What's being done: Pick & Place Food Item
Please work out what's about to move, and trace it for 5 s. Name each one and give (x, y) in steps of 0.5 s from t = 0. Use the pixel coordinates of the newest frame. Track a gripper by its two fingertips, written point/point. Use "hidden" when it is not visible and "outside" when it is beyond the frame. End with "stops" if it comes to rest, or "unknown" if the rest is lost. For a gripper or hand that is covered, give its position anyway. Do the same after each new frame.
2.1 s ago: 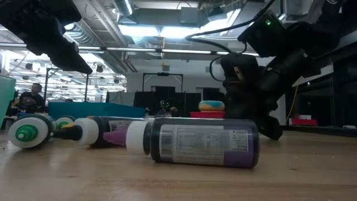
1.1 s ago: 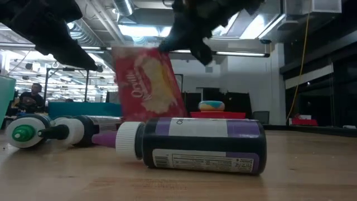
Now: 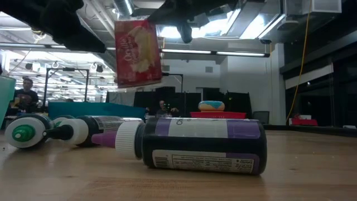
red popcorn packet: (138, 55) (136, 49) (133, 43) (125, 45) (110, 56) (105, 74) (103, 95) hidden hidden hidden hidden
robot's left gripper: (106, 51)/(105, 46) (118, 42)/(115, 35) (129, 43)/(128, 39) (121, 54)/(121, 54) (99, 54)/(99, 54) (102, 71)/(102, 71) (100, 97)/(100, 97) (96, 101)/(100, 97) (107, 58)/(110, 53) (101, 22)/(95, 9) (93, 56)/(79, 53)
robot's right gripper: (149, 17)/(149, 17) (147, 10)/(147, 10) (145, 4)/(145, 4) outside outside outside outside outside outside outside outside

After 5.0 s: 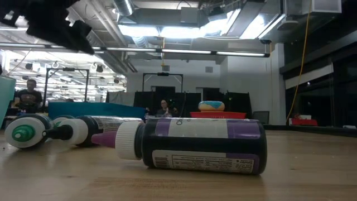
green-tipped food coloring bottle: (62, 126) (62, 126) (62, 126) (65, 115) (65, 90) (26, 49) (6, 60) hidden hidden hidden hidden
robot's left gripper: (93, 56)/(79, 53) (79, 95)/(57, 101) (73, 118)/(50, 126) (70, 128)/(55, 134) (73, 100)/(65, 102) (26, 54)/(10, 54) outside outside outside outside (35, 51)/outside

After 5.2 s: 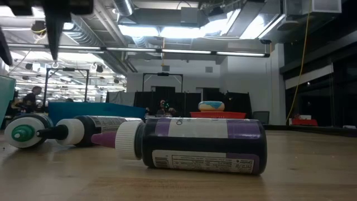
green-tipped food coloring bottle: (28, 131) (28, 131) (37, 130) (44, 107) (49, 20) hidden hidden hidden hidden hidden hidden
robot's left gripper: (54, 62)/(15, 66) (66, 98)/(27, 101) (65, 128)/(27, 129) (63, 124)/(49, 125) (48, 3)/outside outside outside outside outside outside outside

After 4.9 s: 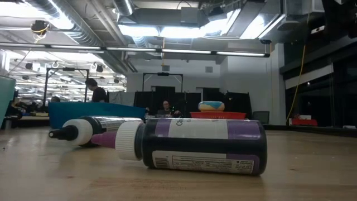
mint green plastic bin: (4, 102) (4, 102) (10, 109) stops
robot's left gripper: outside outside outside outside (9, 41)/outside (91, 67)/(67, 76) (109, 110)/(90, 114) (105, 127)/(88, 129) (86, 114)/(75, 115) (24, 68)/(10, 69) outside

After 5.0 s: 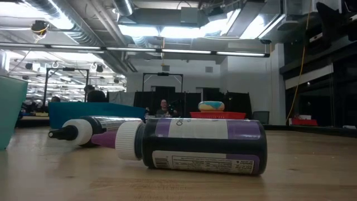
black-tipped food coloring bottle: (99, 131) (99, 131) (99, 131) (99, 131) (99, 131) (97, 131) (85, 119) (41, 61) (6, 13) hidden hidden
robot's left gripper: outside outside outside outside (66, 51)/(35, 59) (115, 99)/(92, 104) (114, 138)/(94, 139) (82, 67)/(68, 70) outside outside outside
robot's right gripper: outside outside outside/(324, 3) outside/(323, 2) outside/(324, 1) outside/(324, 3) outside/(323, 6) outside/(323, 8) outside/(317, 14) stops

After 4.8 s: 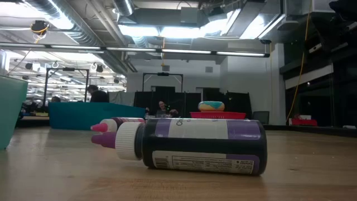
pink-tipped food coloring bottle: (120, 127) (120, 127) (120, 127) (120, 127) (120, 127) (120, 127) (120, 127) (119, 122) (89, 56) hidden hidden
robot's left gripper: outside outside outside outside outside (112, 84)/(92, 89) (136, 106)/(120, 111) (134, 136)/(119, 137) (113, 90)/(105, 92) outside outside
robot's right gripper: outside/(317, 15) outside/(317, 15) outside/(317, 15) outside/(317, 15) outside/(317, 15) outside/(317, 15) (336, 2)/(317, 17) (336, 2)/(317, 17) (336, 5)/(317, 19) (330, 8)/(313, 22) (329, 8)/(312, 22)

